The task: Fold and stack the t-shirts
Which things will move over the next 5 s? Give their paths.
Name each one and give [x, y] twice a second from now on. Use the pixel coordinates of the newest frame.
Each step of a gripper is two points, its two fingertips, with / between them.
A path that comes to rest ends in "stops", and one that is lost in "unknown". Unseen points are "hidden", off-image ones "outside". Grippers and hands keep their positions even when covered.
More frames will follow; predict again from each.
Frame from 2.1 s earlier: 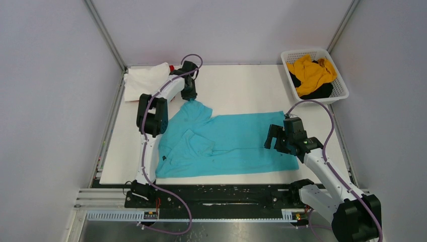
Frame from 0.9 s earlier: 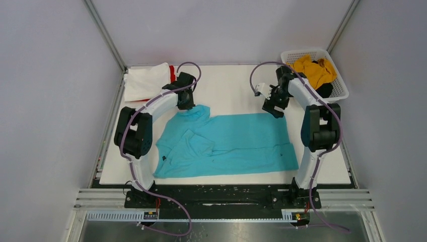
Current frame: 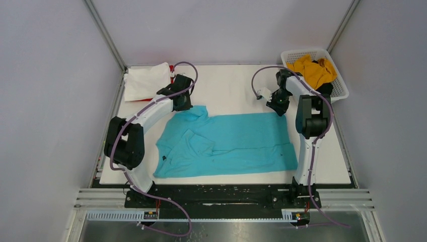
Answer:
teal t-shirt: [223, 144] [224, 146] [225, 152] [225, 154] [225, 154] [226, 154] [228, 157] [228, 159] [228, 159] [230, 138] [228, 130]
robot's left gripper: [186, 108]/[186, 107] [183, 116]/[184, 116] [176, 138]/[177, 138] [171, 145]/[171, 144] [165, 165]/[181, 157] [181, 152]/[198, 147] [194, 161]/[212, 161] [184, 162]/[203, 160] [185, 161]/[200, 153] [197, 112]/[208, 100] [225, 83]/[232, 71]
robot's right gripper: [280, 116]/[280, 114] [282, 118]/[282, 117] [286, 130]/[286, 130] [288, 131]/[288, 131] [294, 144]/[286, 128] [267, 99]/[282, 82] [263, 115]/[279, 119] [256, 137]/[271, 142] [250, 142]/[265, 147] [247, 143]/[262, 148] [217, 162]/[232, 162]

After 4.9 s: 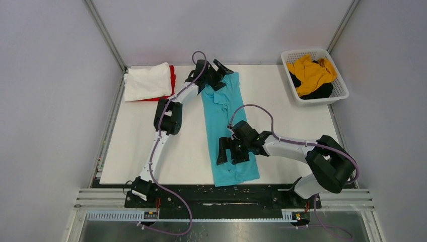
teal t-shirt: [228, 130] [229, 124] [229, 123] [229, 122] [229, 122] [229, 120] [228, 117] [228, 114] [227, 109] stops
robot's left gripper: [225, 84]/[232, 72] [229, 80]/[235, 68] [219, 95]/[234, 90] [206, 177]/[220, 180] [218, 177]/[220, 177] [213, 183]/[214, 183] [219, 164]/[219, 164] [213, 134]/[213, 134] [211, 116]/[212, 116] [201, 109]/[218, 106] [200, 140]/[216, 138]
robot's right gripper: [217, 163]/[232, 162] [224, 150]/[241, 149] [249, 158]/[268, 158] [253, 169]/[266, 169] [256, 172]/[262, 172] [253, 180]/[253, 180] [249, 167]/[249, 167] [248, 135]/[248, 135] [243, 113]/[243, 113] [237, 103]/[247, 106] [245, 133]/[256, 137]

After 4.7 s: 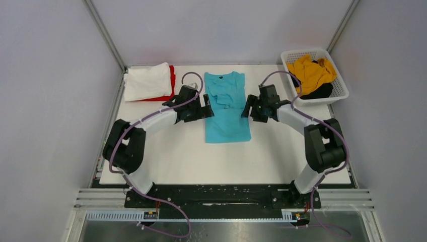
teal t-shirt: [227, 108] [227, 108] [227, 108] [225, 124] [225, 126] [225, 126] [226, 121] [225, 118] [226, 117] [221, 115] [196, 100]
robot's left gripper: [198, 119]/[214, 115] [203, 141]/[214, 139] [210, 140]/[211, 140] [210, 156]/[211, 156] [210, 156]/[210, 156] [203, 122]/[203, 122] [203, 104]/[203, 103] [192, 102]/[206, 94] [196, 119]/[208, 112] [207, 113]/[208, 112] [180, 92]/[181, 92]
robot's right gripper: [241, 116]/[254, 119] [245, 136]/[253, 140] [246, 139]/[247, 140] [246, 156]/[246, 156] [245, 158]/[245, 158] [247, 125]/[247, 125] [245, 101]/[245, 101] [234, 89]/[247, 96] [244, 110]/[258, 118] [252, 114]/[267, 121] [258, 113]/[274, 119]

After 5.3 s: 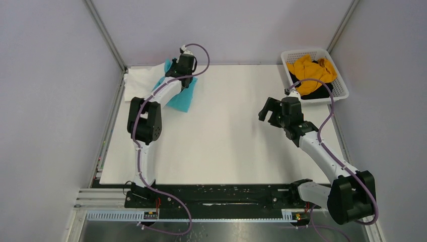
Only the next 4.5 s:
teal t-shirt: [176, 88] [165, 74] [160, 69] [155, 68] [152, 72] [146, 73] stops
robot's left gripper: [167, 75]/[167, 75] [154, 54]/[155, 54] [151, 55]/[152, 55] [141, 54]/[142, 55] [136, 64]/[137, 65] [122, 63]/[138, 64] [132, 66]/[150, 65] [158, 88]/[177, 83] [143, 126]/[162, 120] [147, 126]/[167, 124]
robot's right gripper: [259, 114]/[276, 119] [259, 116]/[276, 121] [259, 115]/[275, 120] [258, 116]/[275, 122] [258, 118]/[275, 123] [258, 118]/[275, 124] [259, 117]/[276, 123] [271, 124]/[289, 129] [280, 122]/[299, 127] [280, 124]/[299, 128]

